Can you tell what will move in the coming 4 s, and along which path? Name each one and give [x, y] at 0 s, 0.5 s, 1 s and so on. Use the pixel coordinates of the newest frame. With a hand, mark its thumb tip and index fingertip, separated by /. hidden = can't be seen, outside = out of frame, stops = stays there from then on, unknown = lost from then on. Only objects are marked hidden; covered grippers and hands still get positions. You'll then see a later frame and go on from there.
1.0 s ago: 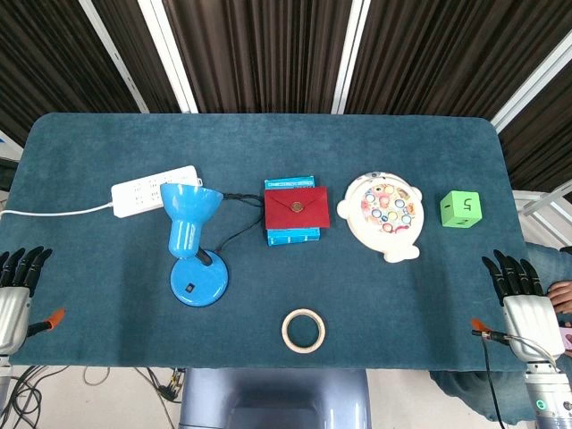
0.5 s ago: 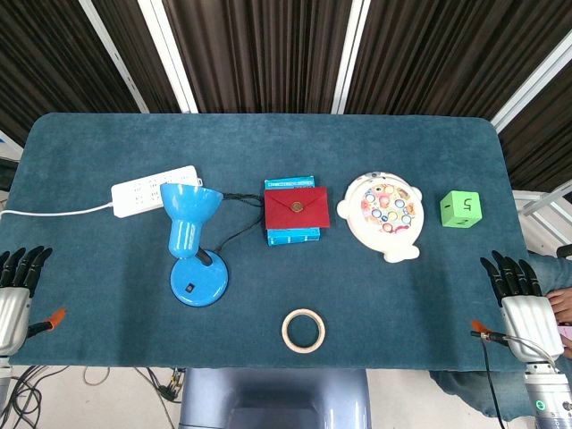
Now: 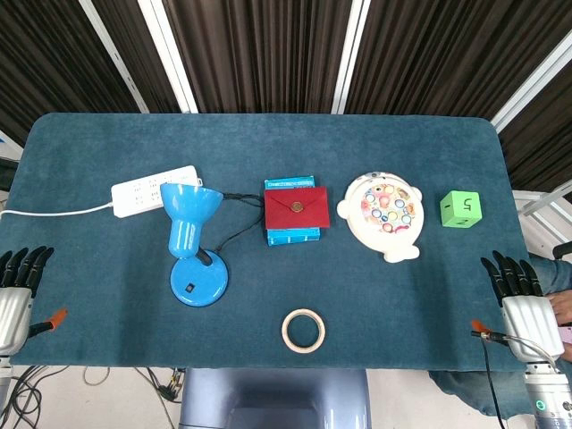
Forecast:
left robot hand: [66, 310]/[53, 248] [76, 307]/[67, 248] [132, 310]/[151, 275] [164, 323]/[186, 291] [167, 320]/[190, 289] [169, 318]/[191, 288] [166, 312]/[184, 279] [127, 310]/[134, 261] [81, 315]/[72, 255]

